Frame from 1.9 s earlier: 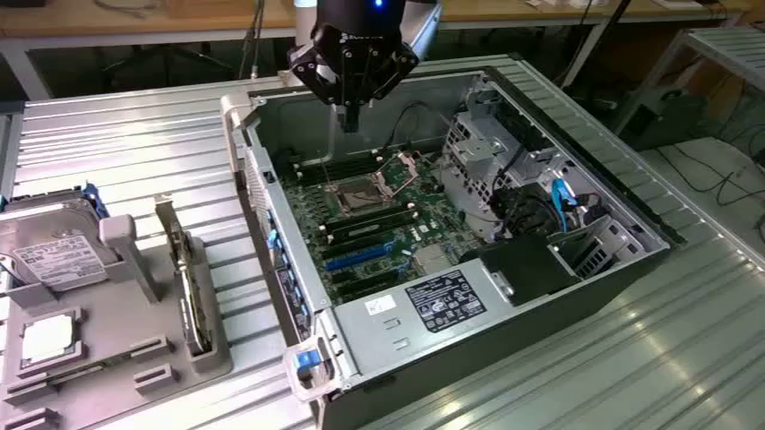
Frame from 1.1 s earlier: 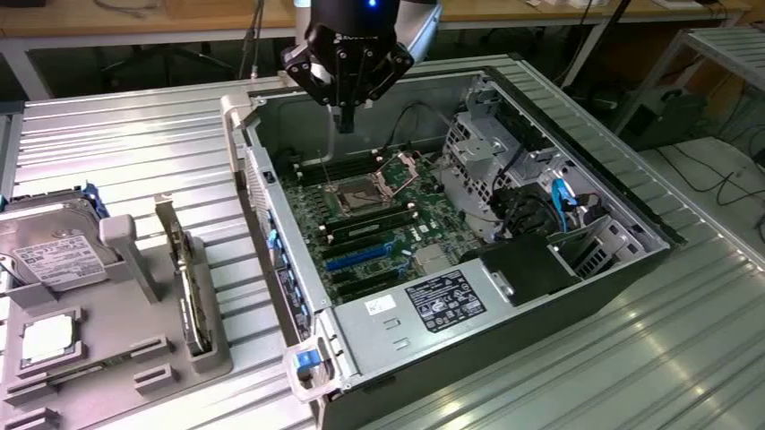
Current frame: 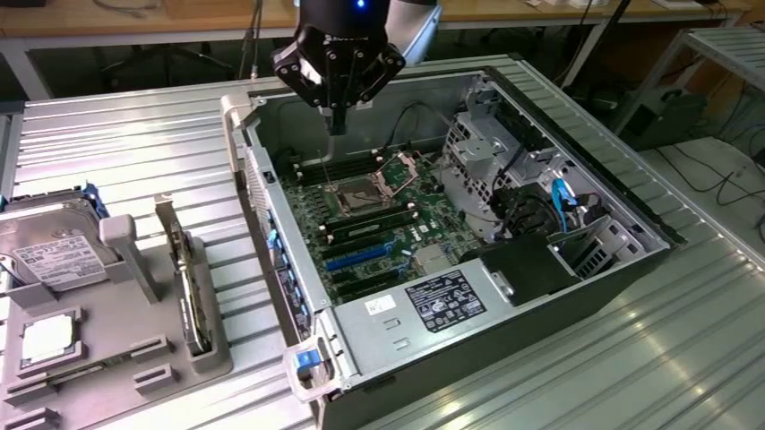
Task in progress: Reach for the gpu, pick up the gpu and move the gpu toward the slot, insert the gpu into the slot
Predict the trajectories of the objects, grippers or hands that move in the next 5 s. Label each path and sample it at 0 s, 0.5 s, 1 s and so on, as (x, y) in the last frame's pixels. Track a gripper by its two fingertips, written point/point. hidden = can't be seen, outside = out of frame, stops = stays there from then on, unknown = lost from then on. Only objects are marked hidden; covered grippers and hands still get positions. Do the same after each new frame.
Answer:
gripper: (337, 129)/(336, 129) (335, 129)/(334, 130) (333, 130)/(332, 130) (330, 131)/(329, 131) (327, 131)/(326, 132) (323, 132)/(323, 132) (320, 133)/(320, 133) (318, 133)/(317, 134) (315, 134)/(314, 134) (311, 135)/(311, 135) (308, 136)/(308, 136)

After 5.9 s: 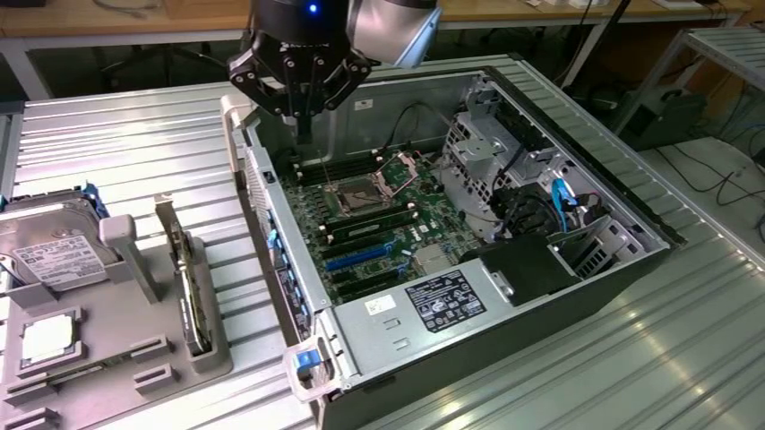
gripper: (304, 138)/(303, 138) (301, 139)/(301, 139) (299, 140)/(298, 140) (296, 142)/(295, 142) (293, 143)/(292, 143) (290, 144)/(290, 144) (288, 145)/(288, 145) (286, 147)/(286, 147) (284, 148)/(283, 149) (280, 151)/(280, 151) (277, 153)/(276, 153)

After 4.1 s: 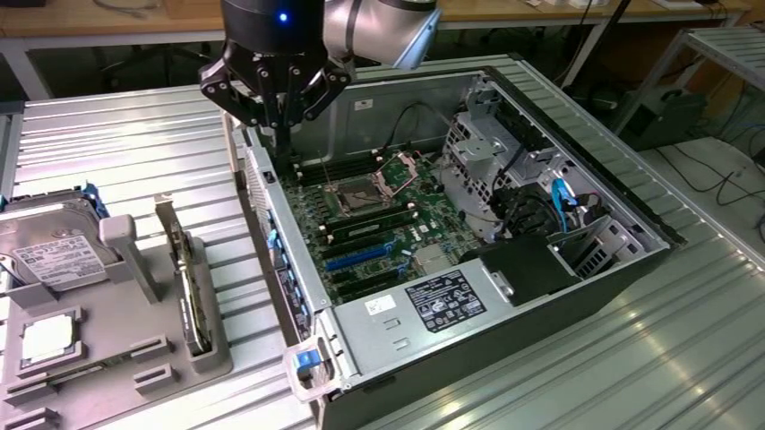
gripper: (283, 149)/(283, 149) (279, 151)/(279, 151) (276, 153)/(275, 153) (273, 155)/(273, 155) (271, 157)/(270, 157) (268, 159)/(267, 159) (265, 161)/(264, 161) (261, 163)/(260, 163) (257, 165)/(256, 165) (252, 168)/(252, 168) (248, 170)/(248, 170)

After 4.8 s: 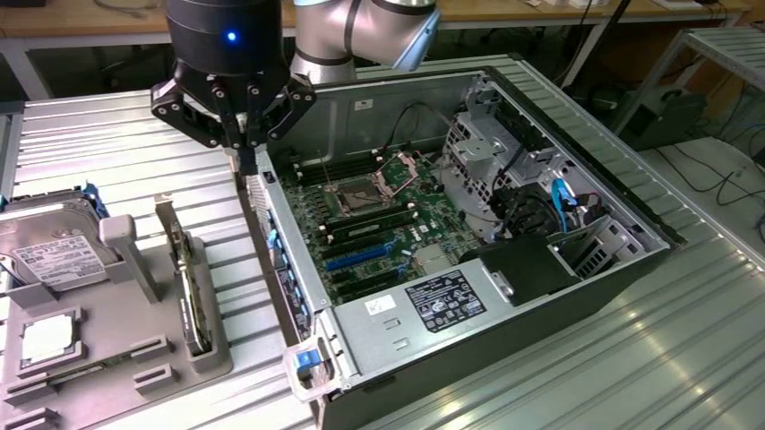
gripper: (250, 169)/(249, 169) (247, 171)/(246, 171) (244, 173)/(243, 173) (241, 175)/(240, 175) (238, 177)/(238, 177) (235, 179)/(235, 179) (232, 181)/(232, 181) (229, 183)/(229, 183) (226, 185)/(225, 185) (222, 187)/(221, 187) (218, 190)/(217, 190)

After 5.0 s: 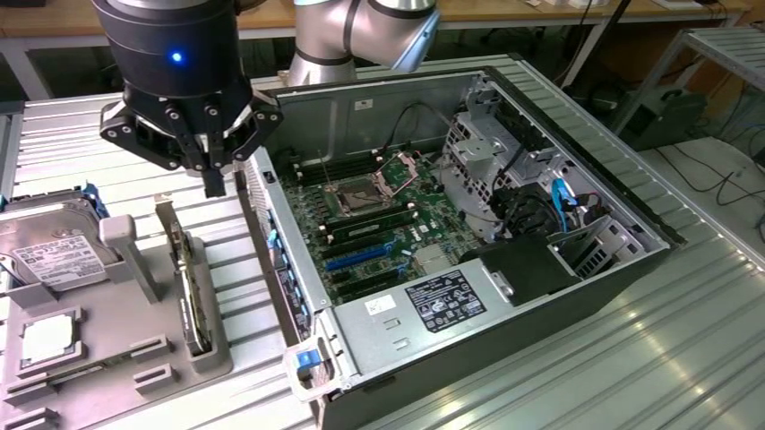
gripper: (218, 190)/(217, 190) (213, 192)/(213, 192) (209, 195)/(208, 195) (202, 199)/(202, 199) (195, 202)/(194, 202) (188, 205)/(187, 205) (180, 208)/(179, 209) (173, 212)/(172, 212) (165, 215)/(164, 216) stops

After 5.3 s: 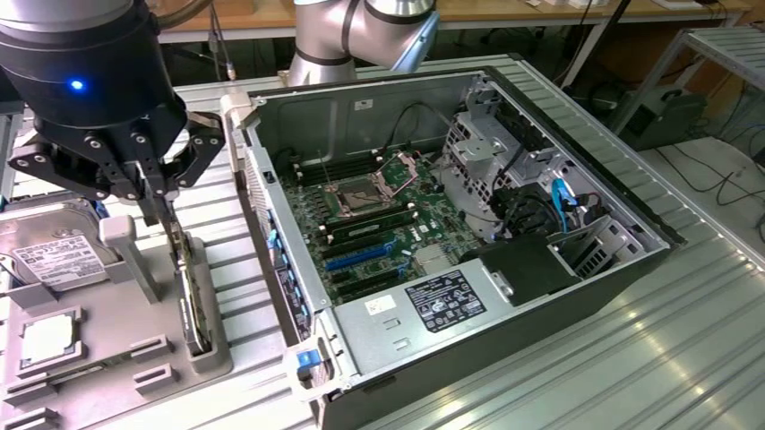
gripper: (163, 216)/(162, 217) (181, 215)/(144, 221) (195, 211)/(127, 222) (197, 210)/(125, 225) (197, 213)/(129, 233) (197, 215)/(130, 234) (196, 223)/(131, 241) (198, 227)/(133, 245) (199, 233)/(136, 252) (200, 238)/(138, 257) (202, 243)/(141, 262)

